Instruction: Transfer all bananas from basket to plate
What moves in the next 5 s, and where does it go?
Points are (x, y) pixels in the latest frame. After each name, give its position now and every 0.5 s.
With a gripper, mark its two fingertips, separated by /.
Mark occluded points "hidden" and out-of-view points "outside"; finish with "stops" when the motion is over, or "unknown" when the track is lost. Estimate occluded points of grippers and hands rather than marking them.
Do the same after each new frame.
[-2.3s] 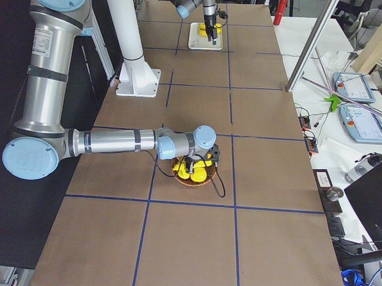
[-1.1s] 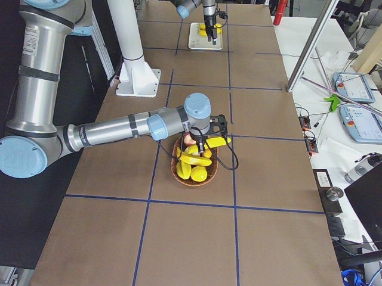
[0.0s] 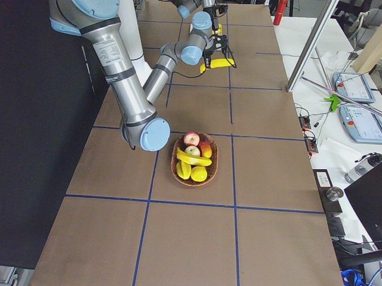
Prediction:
yellow banana: (217, 64) (207, 54) (203, 50) (201, 48) (200, 47) (207, 42) (214, 36) (215, 34) (210, 34) stops
robot's left gripper: (212, 40)/(217, 38) (211, 42)/(216, 37) (209, 50)/(214, 46) (209, 54)/(213, 51) (209, 52)/(211, 51) (211, 52)/(213, 51) (223, 43)/(225, 43) (224, 33)/(226, 35) (218, 33)/(219, 35) (217, 30)/(220, 35) (216, 25)/(220, 30)
robot's right gripper: (208, 61)/(208, 67) (197, 51)/(197, 57) (193, 48)/(193, 53) (192, 47)/(193, 53) (192, 47)/(192, 53) (190, 40)/(190, 54) (189, 37)/(189, 53) (195, 42)/(194, 58) (201, 49)/(200, 64) (204, 58)/(202, 72) (197, 86)/(197, 100)

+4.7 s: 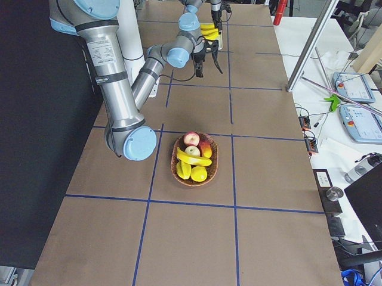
yellow banana: (193, 159) (193, 159) (193, 159) (193, 159) (193, 159) (193, 159) (193, 159) (196, 157) (204, 144) (214, 114) (225, 83)
robot's right gripper: (203, 64)/(201, 78) (195, 94)/(195, 108) (190, 117)/(186, 133) (195, 136)/(186, 151) (188, 145)/(178, 160) (184, 149)/(175, 164) (187, 151)/(178, 163) (185, 152)/(181, 159) (194, 146)/(191, 153) (216, 116)/(215, 124) (225, 81)/(225, 88)

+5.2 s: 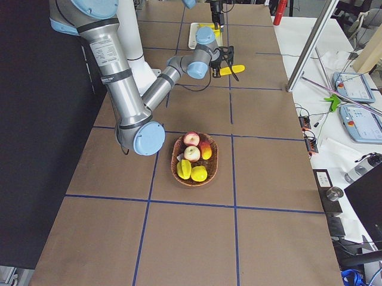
yellow banana: (230, 70) (219, 60) (211, 53) (211, 51) (211, 50) (213, 45) (216, 40) (217, 35) (213, 33) (210, 37) (208, 42)
robot's left gripper: (217, 30)/(222, 32) (220, 35)/(227, 33) (215, 44)/(222, 41) (212, 51)/(219, 48) (213, 54)/(217, 53) (216, 52)/(218, 51) (220, 48)/(222, 48) (220, 38)/(221, 39) (216, 34)/(217, 36) (212, 38)/(213, 40) (210, 37)/(212, 42)
robot's right gripper: (219, 70)/(219, 76) (204, 60)/(204, 65) (201, 54)/(202, 60) (200, 52)/(201, 58) (200, 51)/(201, 57) (199, 45)/(200, 58) (198, 41)/(200, 55) (206, 53)/(207, 66) (214, 73)/(218, 86) (220, 82)/(223, 95) (217, 98)/(221, 112)

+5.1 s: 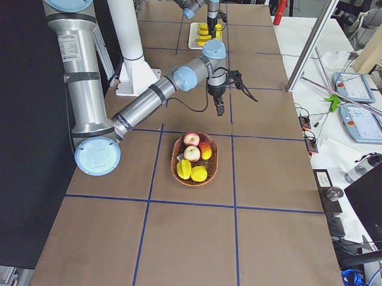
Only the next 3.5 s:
robot's left gripper: (210, 36)/(212, 42) (217, 17)/(218, 24) outside outside stops
robot's right gripper: (216, 100)/(220, 115) (223, 127)/(225, 142) (217, 153)/(221, 172) (211, 166)/(214, 186) (207, 171)/(210, 193) (206, 178)/(207, 199) (205, 181)/(204, 203) (203, 184)/(201, 206)

